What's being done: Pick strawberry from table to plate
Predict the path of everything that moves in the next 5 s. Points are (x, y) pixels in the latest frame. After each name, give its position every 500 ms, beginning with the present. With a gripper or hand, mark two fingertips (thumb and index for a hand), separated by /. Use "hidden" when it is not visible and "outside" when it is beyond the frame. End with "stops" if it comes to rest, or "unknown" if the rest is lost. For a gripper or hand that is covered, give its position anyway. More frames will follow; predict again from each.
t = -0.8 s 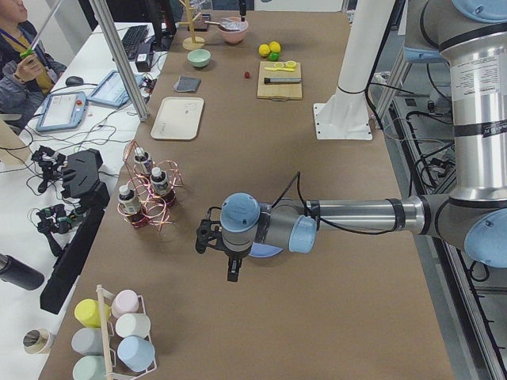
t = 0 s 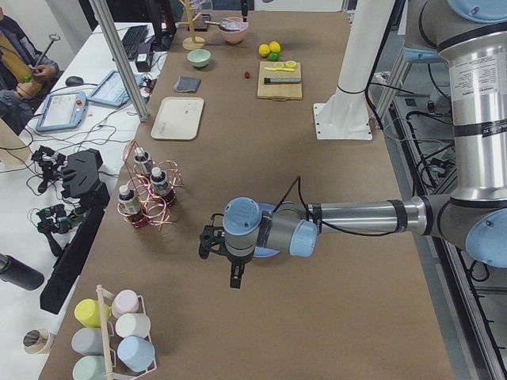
blue plate: (262, 230) (262, 230) (262, 230) (262, 229) (262, 228) (262, 227) (260, 214) (255, 179) (251, 144) (258, 124) (264, 114)
left gripper: (232, 287)/(238, 288) (236, 285)/(241, 286) (239, 285)/(244, 285) (241, 283)/(246, 284) (244, 275)/(248, 276) (246, 268)/(251, 268) (248, 247)/(252, 247) (248, 204)/(252, 204) (249, 162)/(253, 162) (261, 138)/(265, 138) (270, 127)/(274, 127)
right gripper: (243, 21)/(246, 21) (244, 22)/(247, 22) (246, 22)/(249, 22) (248, 22)/(251, 22) (248, 22)/(251, 22) (248, 22)/(251, 22) (247, 27)/(250, 27) (243, 40)/(246, 40) (239, 52)/(242, 52) (242, 66)/(245, 66) (245, 75)/(248, 75)
hand on the left: (29, 82)/(36, 85) (36, 100)/(41, 102) outside outside outside outside outside outside outside outside outside
hand on the right: (36, 67)/(33, 74) (44, 74)/(47, 81) (49, 76)/(52, 82) stops

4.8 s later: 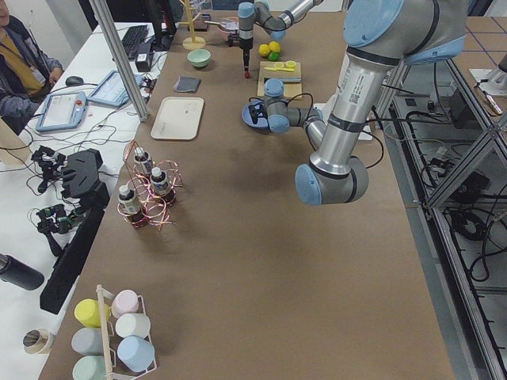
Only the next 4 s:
small red strawberry: (247, 75) (246, 76) (246, 77) hidden hidden hidden (270, 108) stops
left gripper: (269, 127)/(273, 127) (271, 127)/(275, 127) (271, 128)/(275, 128) (262, 132)/(267, 132) (253, 137)/(258, 137) (245, 142)/(250, 142) (238, 156)/(243, 156) (233, 199)/(238, 199) (228, 242)/(233, 243)
right gripper: (245, 74)/(248, 74) (244, 76)/(248, 76) (244, 79)/(247, 79) (253, 87)/(256, 87) (262, 95)/(265, 95) (266, 99)/(269, 99) (255, 84)/(258, 84) (254, 58)/(257, 58) (254, 32)/(256, 32)

